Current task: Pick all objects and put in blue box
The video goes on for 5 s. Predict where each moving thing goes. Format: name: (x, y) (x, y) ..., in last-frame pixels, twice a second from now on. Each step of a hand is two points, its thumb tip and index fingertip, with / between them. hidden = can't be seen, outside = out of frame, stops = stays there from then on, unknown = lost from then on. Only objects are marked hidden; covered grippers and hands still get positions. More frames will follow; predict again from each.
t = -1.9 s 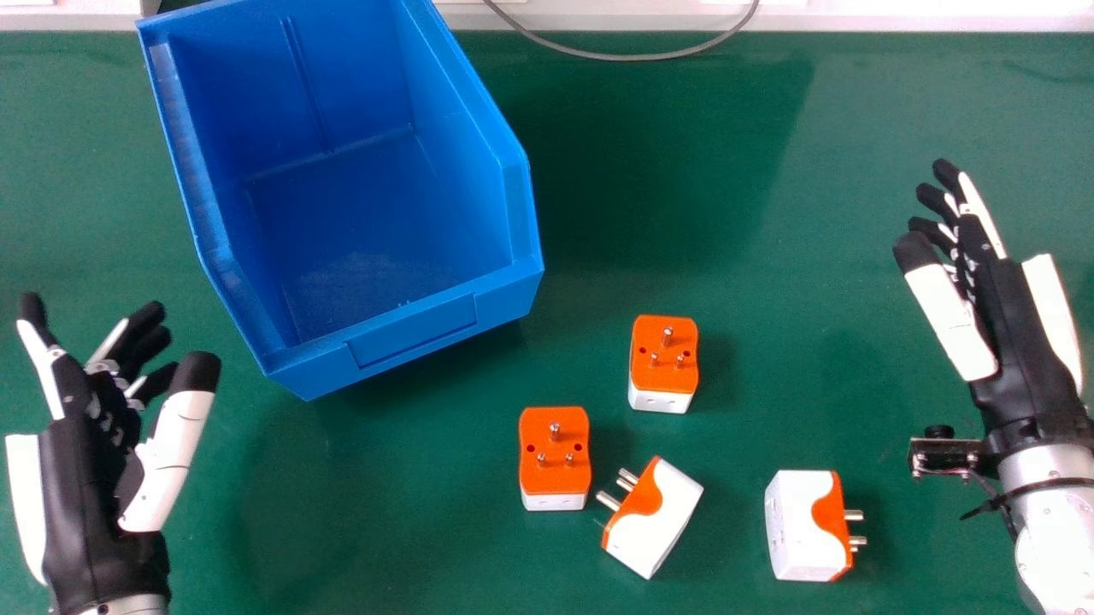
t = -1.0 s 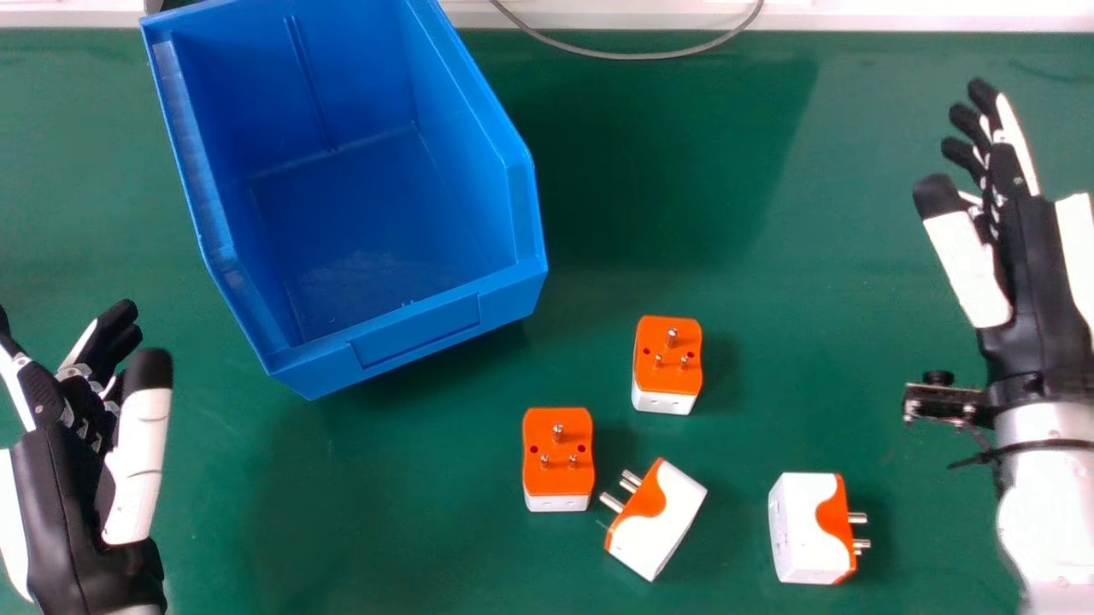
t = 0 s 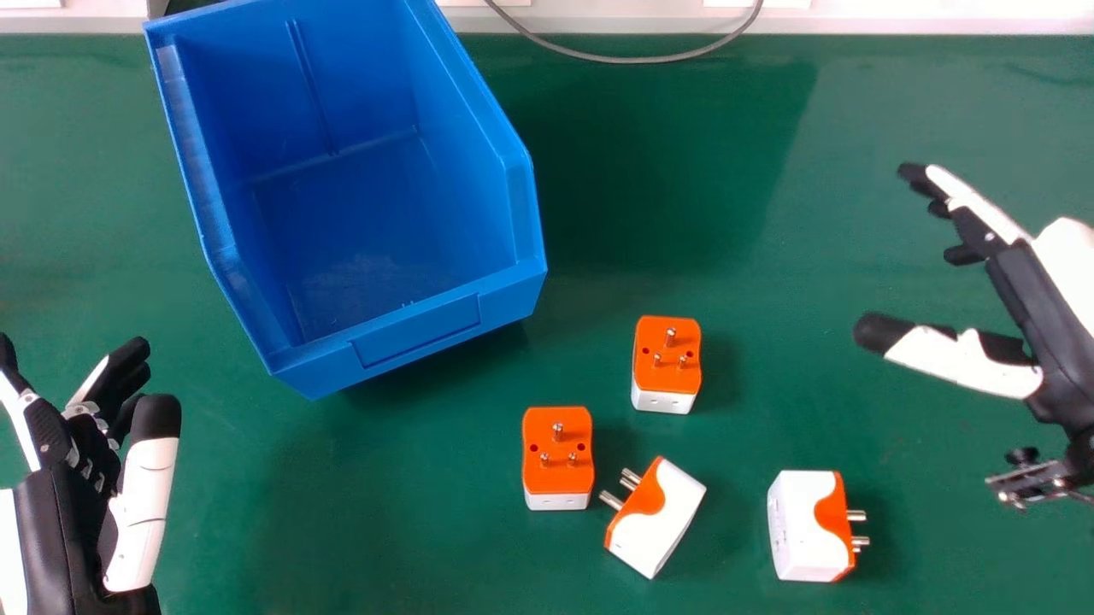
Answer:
orange and white plug adapter: (810, 526) (810, 526) (810, 526) (810, 526) (810, 526) (810, 526) (810, 526) (809, 525) (798, 512) (795, 506) (800, 499)
left robot hand: (157, 401)/(140, 343) (151, 405)/(136, 347) (145, 408)/(132, 351) (137, 408)/(123, 353) (130, 406)/(116, 351) (123, 405)/(109, 349) (118, 409)/(108, 351) (114, 414)/(108, 354) (111, 415)/(106, 355) (103, 419)/(99, 357) (108, 405)/(103, 343)
right robot hand: (863, 330)/(904, 171) (839, 428)/(853, 231) (815, 527)/(802, 290) (809, 589)/(776, 342) (810, 611)/(770, 385) (812, 613)/(769, 404) (812, 613)/(768, 411) (811, 609)/(767, 417) (795, 591)/(764, 437) (820, 567)/(769, 448) (819, 562)/(783, 439)

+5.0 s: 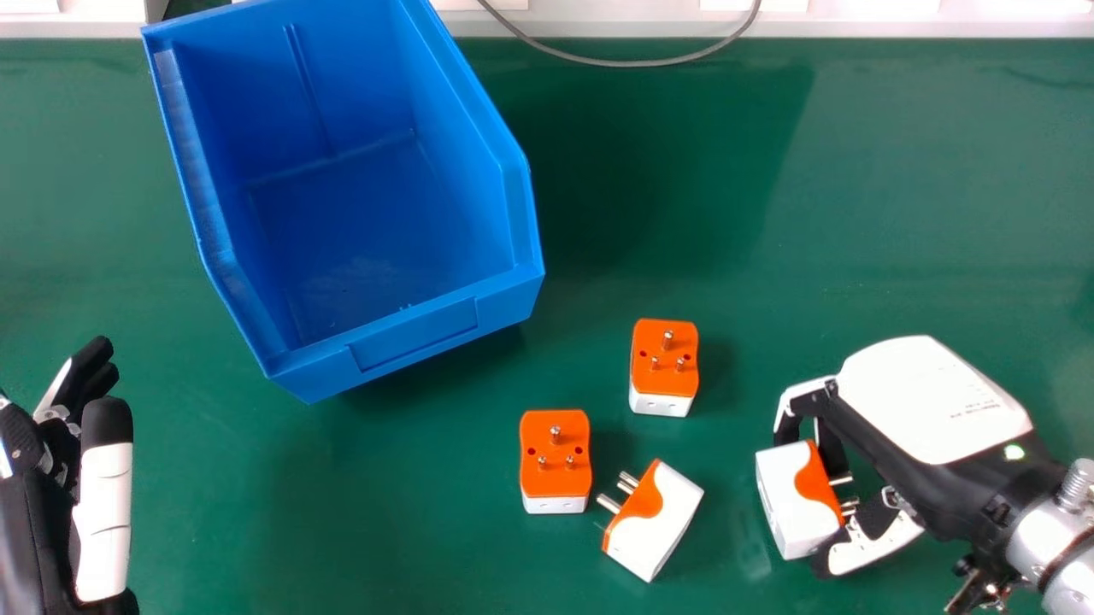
orange and white plug adapter: (800, 499) (795, 480) (689, 343) (443, 260) (332, 193) (274, 152) (318, 164) (356, 195) (387, 228) (403, 250) (398, 255)
left robot hand: (108, 405)/(103, 343) (120, 395)/(113, 337) (135, 388)/(118, 335) (156, 379)/(132, 328) (170, 376)/(137, 328) (175, 377)/(144, 328) (171, 376)/(144, 327) (171, 379)/(142, 329) (173, 382)/(141, 333) (167, 387)/(134, 337) (153, 391)/(123, 341)
right robot hand: (819, 562)/(783, 439) (809, 547)/(781, 420) (692, 420)/(680, 273) (460, 343)/(421, 184) (354, 272)/(308, 120) (310, 218)/(258, 82) (351, 226)/(310, 103) (325, 231)/(298, 73) (279, 232)/(264, 27) (345, 298)/(363, 50) (545, 455)/(610, 186)

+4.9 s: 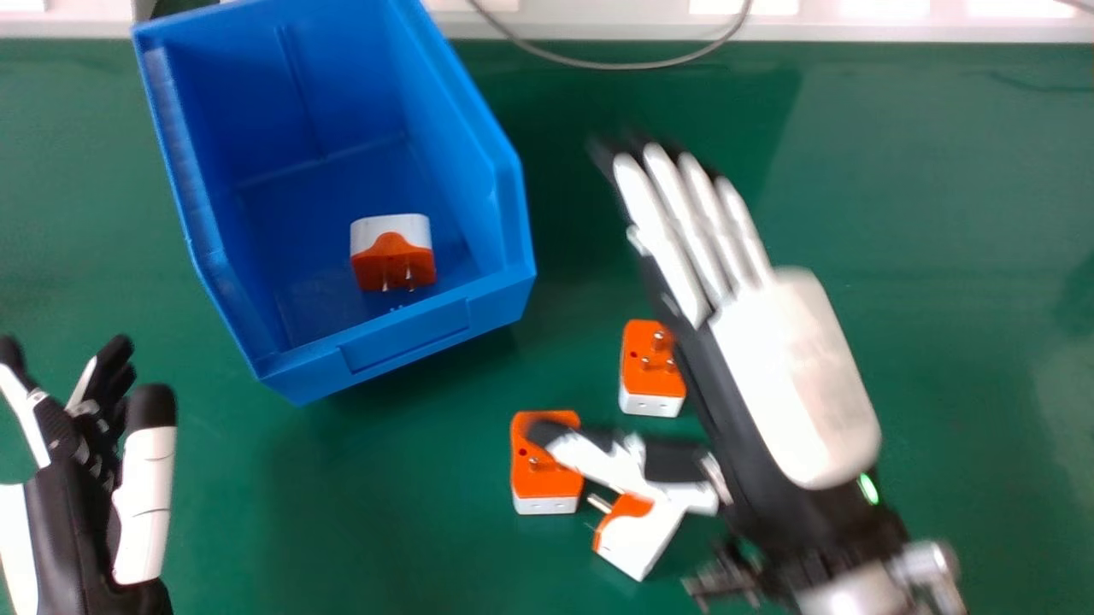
orange and white plug adapter: (650, 518) (650, 518) (650, 518) (650, 518) (650, 518) (650, 518) (645, 513) (638, 502) (647, 510) (647, 438) (515, 164)
left robot hand: (152, 391)/(123, 342) (155, 390)/(125, 339) (153, 390)/(121, 340) (149, 391)/(116, 342) (144, 392)/(113, 340) (141, 393)/(110, 340) (138, 393)/(108, 341) (137, 391)/(107, 340) (135, 384)/(106, 334) (137, 373)/(109, 326) (149, 364)/(125, 319)
right robot hand: (532, 429)/(600, 150) (600, 561)/(650, 328) (614, 600)/(651, 395) (615, 613)/(641, 434) (614, 609)/(638, 438) (613, 597)/(638, 434) (612, 579)/(634, 421) (613, 566)/(626, 424) (629, 581)/(632, 454) (621, 522)/(626, 371) (480, 278)/(479, 73)

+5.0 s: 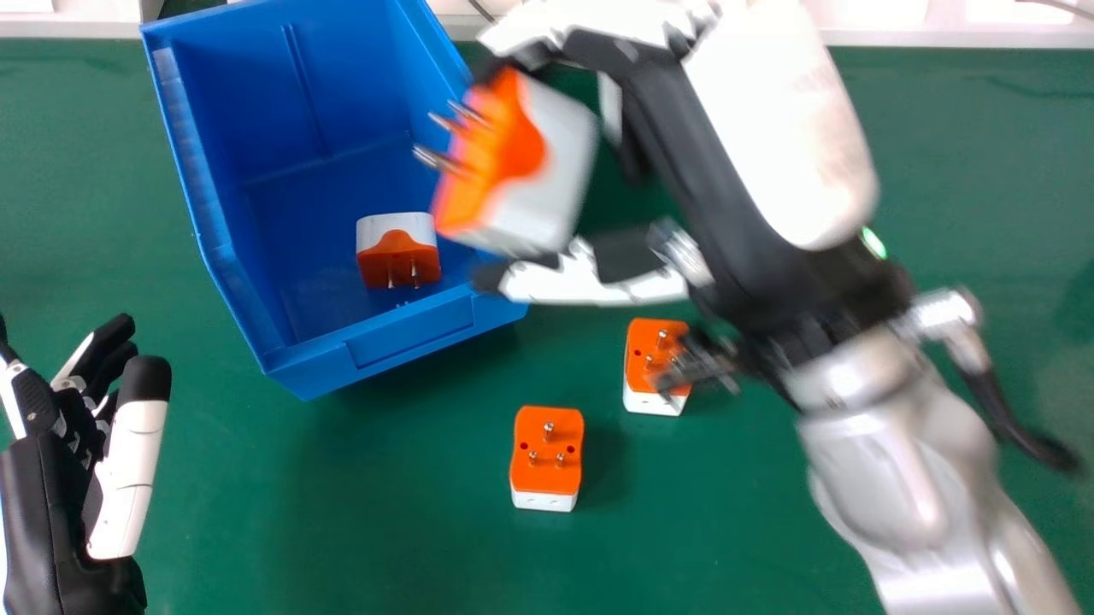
orange and white plug adapter: (515, 164) (347, 125) (297, 119) (325, 145) (327, 181) (315, 203) (309, 202) (318, 192) (374, 154) hidden (374, 154)
right robot hand: (480, 278)/(479, 73) (331, 232)/(303, 55) (297, 210)/(258, 65) (338, 225)/(296, 98) (348, 255)/(296, 137) (324, 276)/(270, 134) (278, 279)/(240, 66) (244, 275)/(222, 10) (263, 244)/(248, 0) (255, 275)/(234, 0) (400, 468)/(395, 162)

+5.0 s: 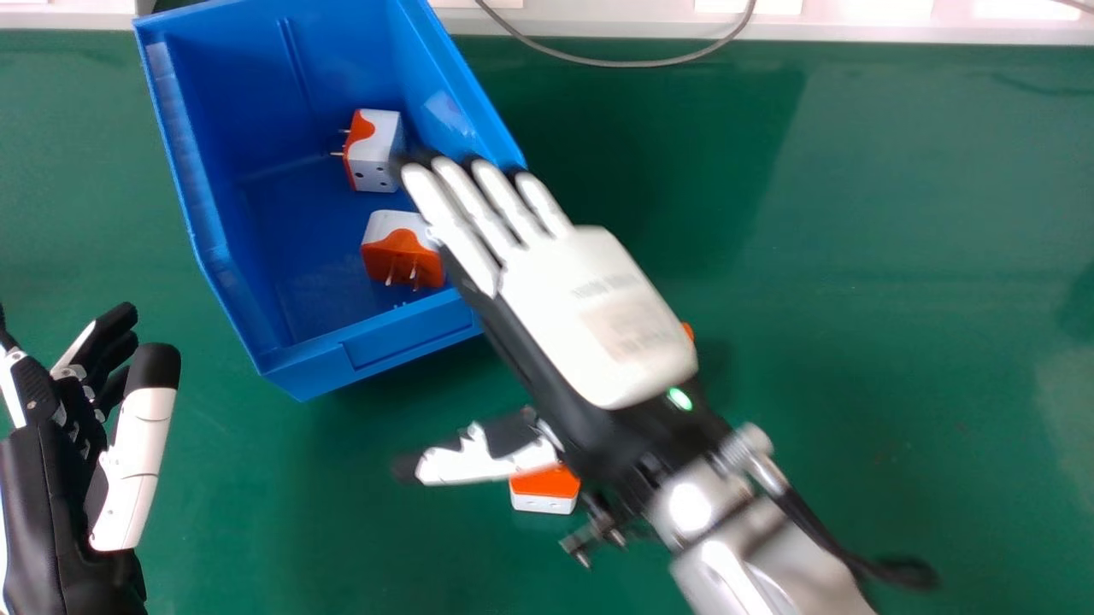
orange and white plug adapter: (547, 460) (547, 460) (547, 460) (547, 460) (547, 460) (547, 460) (543, 462) (540, 464) (538, 464) (535, 461) (523, 436)
right robot hand: (400, 468)/(395, 162) (527, 579)/(535, 311) (519, 582)/(525, 333) (512, 584)/(515, 354) (507, 583)/(508, 366) (506, 577)/(503, 364) (504, 576)/(493, 366) (502, 582)/(482, 373) (500, 596)/(474, 386) (499, 605)/(465, 395) (489, 560)/(456, 387)

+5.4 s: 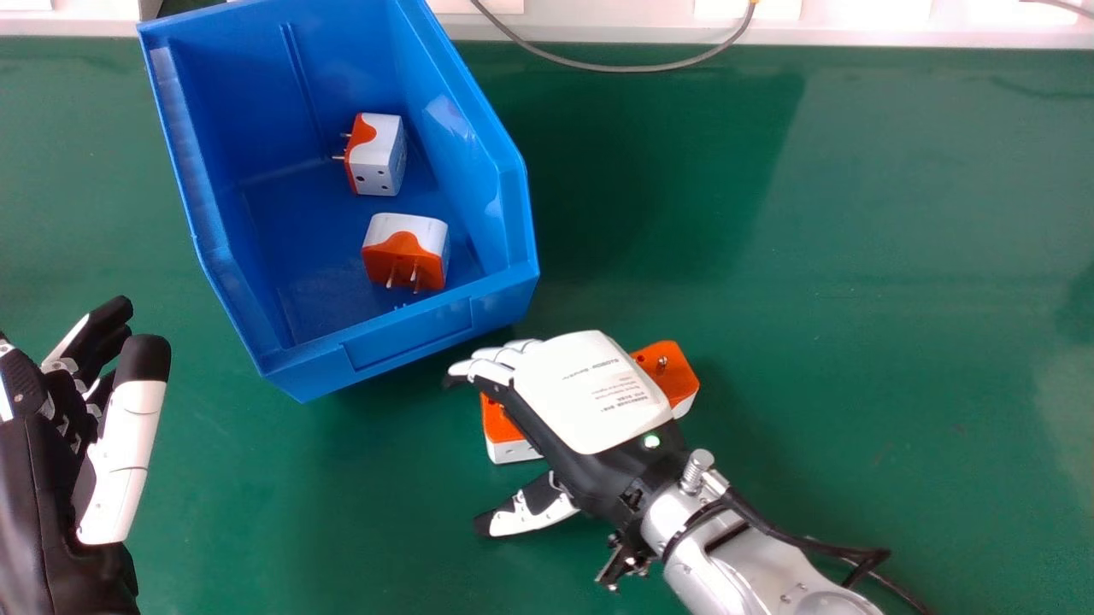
orange and white plug adapter: (407, 251) (407, 251) (407, 251) (407, 251) (407, 251) (407, 251) (406, 247) (405, 243) (409, 233) (414, 217) (415, 214)
orange and white plug adapter: (513, 415) (513, 460) (521, 497) (486, 448) (421, 334) (357, 221) (357, 179) (372, 161) (358, 206) (332, 234) (330, 188)
left robot hand: (149, 342)/(125, 302) (150, 341)/(125, 299) (150, 340)/(125, 297) (153, 338)/(127, 296) (158, 335)/(130, 294) (163, 332)/(133, 292) (185, 332)/(151, 291) (206, 333)/(170, 290) (211, 332)/(174, 287) stops
right robot hand: (480, 524)/(450, 381) (484, 538)/(454, 434) (491, 579)/(468, 478) (447, 537)/(423, 426) (370, 429)/(344, 310) (294, 321)/(265, 194) (285, 261)/(268, 150) (296, 227)/(288, 136) (274, 235)/(260, 92) (219, 220)/(223, 0) (210, 214)/(234, 0)

